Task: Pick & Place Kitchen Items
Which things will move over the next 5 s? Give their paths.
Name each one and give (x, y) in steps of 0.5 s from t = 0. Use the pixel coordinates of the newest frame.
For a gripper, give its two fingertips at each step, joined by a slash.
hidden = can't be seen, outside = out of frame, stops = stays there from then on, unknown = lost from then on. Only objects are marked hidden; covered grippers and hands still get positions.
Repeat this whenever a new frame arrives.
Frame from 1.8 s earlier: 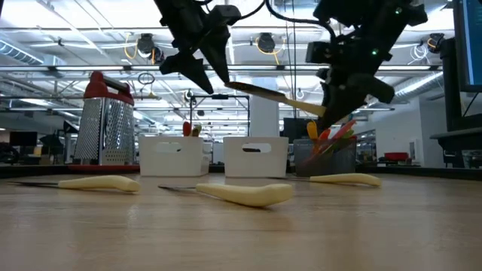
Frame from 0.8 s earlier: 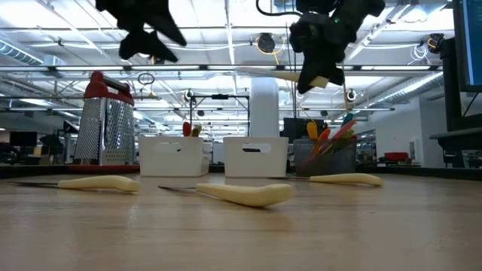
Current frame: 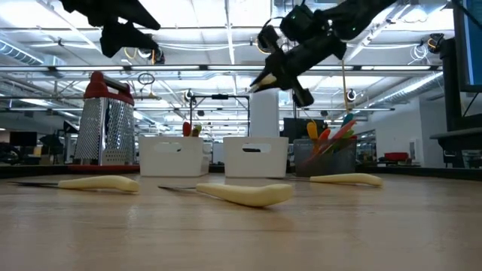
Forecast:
cream-handled knife: (260, 85) (255, 109) (254, 119) (252, 127) (247, 129) (256, 149) (258, 154) stops
robot's left gripper: (160, 48)/(162, 30) (159, 44)/(158, 26) (157, 40)/(154, 21) (154, 37)/(151, 16) (154, 37)/(151, 16) (150, 32)/(145, 9) (149, 32)/(144, 8) (152, 27)/(147, 2) (156, 19)/outside (158, 14)/outside (148, 7)/outside
robot's right gripper: (252, 86)/(254, 89) (250, 98)/(253, 101) (246, 108)/(248, 111) (246, 109)/(252, 116) (244, 100)/(250, 107) (247, 95)/(251, 100) (257, 56)/(257, 57) (289, 55)/(289, 56) (299, 36)/(299, 37) (285, 14)/(279, 28) outside/(276, 20)

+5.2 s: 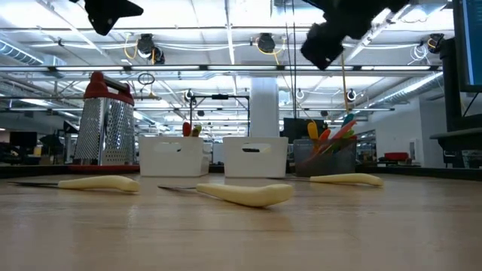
cream-handled knife: (330, 179) (330, 179) (330, 179) (330, 179) (331, 179) (330, 179) (335, 152) (342, 119) hidden (234, 20) (238, 37)
robot's left gripper: (145, 11)/outside (144, 12)/outside (143, 15)/outside (141, 20)/outside stops
robot's right gripper: (313, 33)/(301, 52) (339, 99)/(336, 110) (338, 151)/(341, 155) (346, 164)/(352, 168) (361, 200)/(366, 197) (381, 206)/(382, 204) (382, 187)/(381, 187) (378, 131)/(377, 137) outside outside (253, 50)/(255, 56)

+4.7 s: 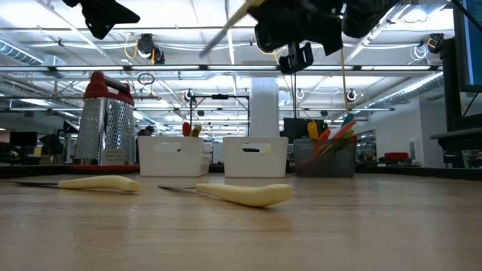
cream-handled knife: (234, 20) (240, 48) (246, 76) (252, 104) (261, 123) (261, 123) (254, 133) (246, 143) (240, 151) stops
robot's left gripper: (142, 19)/outside (142, 19)/outside (142, 19)/outside (142, 18)/outside (142, 18)/outside (142, 18)/outside (143, 17)/outside (143, 15)/outside outside (186, 33)/(190, 0) (116, 91)/(149, 65)
robot's right gripper: outside/(250, 2) (259, 66)/(262, 70) (261, 85)/(264, 89) (249, 92)/(252, 96) (262, 113)/(266, 117) (262, 111)/(266, 115) (259, 109)/(266, 117) (256, 100)/(261, 106) (266, 43)/(266, 43) (298, 5)/(298, 5) (318, 6)/(318, 6)

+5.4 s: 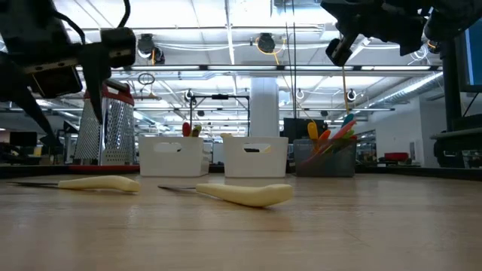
cream-handled knife: (78, 184) (79, 184) (82, 184) (84, 185) (93, 184) (93, 183) (86, 171) (179, 83) (221, 40) (230, 33) (229, 40)
robot's left gripper: (56, 136)/(103, 121) (81, 168)/(125, 152) (81, 200)/(125, 185) (39, 222)/(87, 213) (68, 216)/(81, 213) (66, 207)/(79, 204) (84, 180)/(96, 175) (183, 88)/(188, 80) (232, 40)/(235, 33) (240, 32)/(243, 24) (235, 42)/(238, 35)
robot's right gripper: (322, 2)/(322, 2) (325, 0)/(325, 0) outside outside outside outside outside outside/(323, 0) (301, 2)/(293, 15) outside/(254, 27) (242, 13)/(238, 43)

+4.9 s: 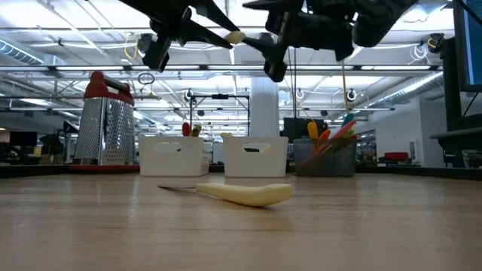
cream-handled knife: (229, 40) (230, 41) (240, 39) (267, 45) (261, 51) (252, 47) (258, 75) (288, 92) (262, 97) (253, 104) (255, 109)
robot's left gripper: (235, 42)/(238, 35) (235, 42)/(239, 35) (242, 47)/(245, 40) (271, 49)/(275, 42) (267, 53)/(271, 46) (267, 54)/(270, 49) (256, 71)/(271, 46) (233, 97)/(251, 78) (240, 90)/(256, 71) stops
robot's right gripper: (245, 5)/(239, 35) (237, 20)/(235, 49) (236, 31)/(236, 58) (237, 36)/(238, 62) (241, 51)/(243, 70) (240, 54)/(240, 58) (247, 77)/(247, 80) (279, 92)/(280, 95) (255, 95)/(257, 98) (246, 104)/(248, 107) (245, 104)/(250, 111)

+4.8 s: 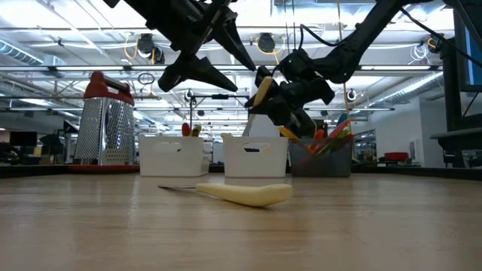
robot's left gripper: (239, 89)/(256, 69) (239, 89)/(256, 68) (240, 88)/(256, 67) (238, 83)/(255, 59) (230, 72)/(250, 43) (219, 67)/(243, 34) (218, 63)/(242, 34) (253, 91)/(284, 66) (235, 126)/(272, 112) (212, 144)/(252, 134) (221, 257)/(268, 240)
robot's right gripper: (246, 104)/(249, 108) (242, 95)/(247, 104) (243, 67)/(248, 76) (249, 43)/(252, 53) (297, 46)/(298, 53) (331, 58)/(330, 65) (356, 43)/(353, 50) (375, 9)/(374, 10) (384, 3)/(384, 3) (382, 9)/(382, 9) (381, 10)/(381, 10)

